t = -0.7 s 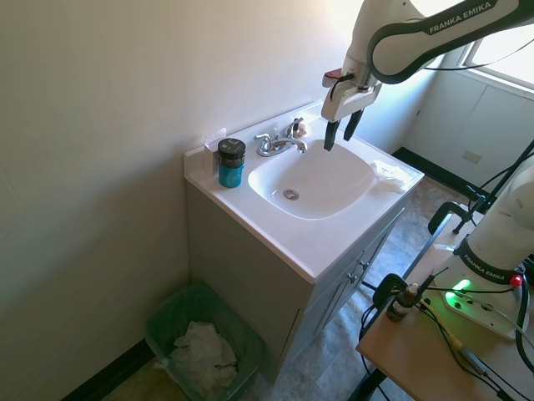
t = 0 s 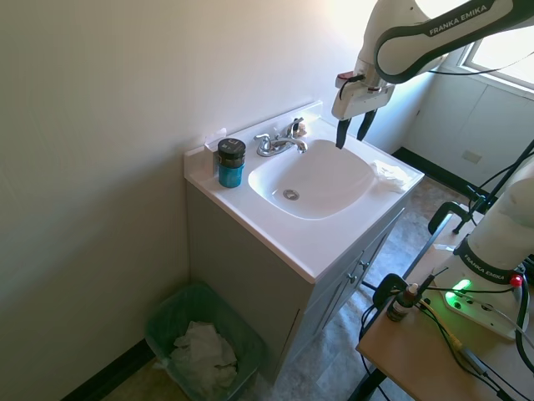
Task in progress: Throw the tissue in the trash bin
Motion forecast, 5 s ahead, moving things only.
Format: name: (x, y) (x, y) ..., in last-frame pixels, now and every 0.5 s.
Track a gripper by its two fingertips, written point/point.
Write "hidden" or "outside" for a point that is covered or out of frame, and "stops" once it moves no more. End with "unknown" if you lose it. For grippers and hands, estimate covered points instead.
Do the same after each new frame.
crumpled white tissue: (390, 175) (390, 175) (390, 175) (390, 175) (390, 175) (390, 175) (390, 177) (380, 162) (368, 145) (316, 143) (249, 174)
gripper: (360, 139)/(341, 147) (392, 147)/(371, 152) (413, 152)/(392, 156) (414, 164)/(394, 169) (409, 173)/(389, 177) (401, 175)/(384, 179) (393, 176)/(383, 178) (386, 177)/(384, 177) (372, 153)/(372, 153) (316, 136)/(316, 136) (245, 167)/(245, 167)

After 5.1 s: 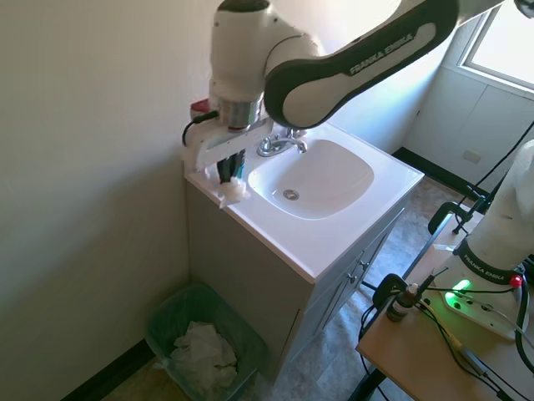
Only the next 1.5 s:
crumpled white tissue: (230, 188) (208, 224) (212, 248) (225, 363)
gripper: (229, 183)/(229, 183) (206, 220)/(206, 220) (212, 222)/(207, 226) (216, 215)/(198, 228)

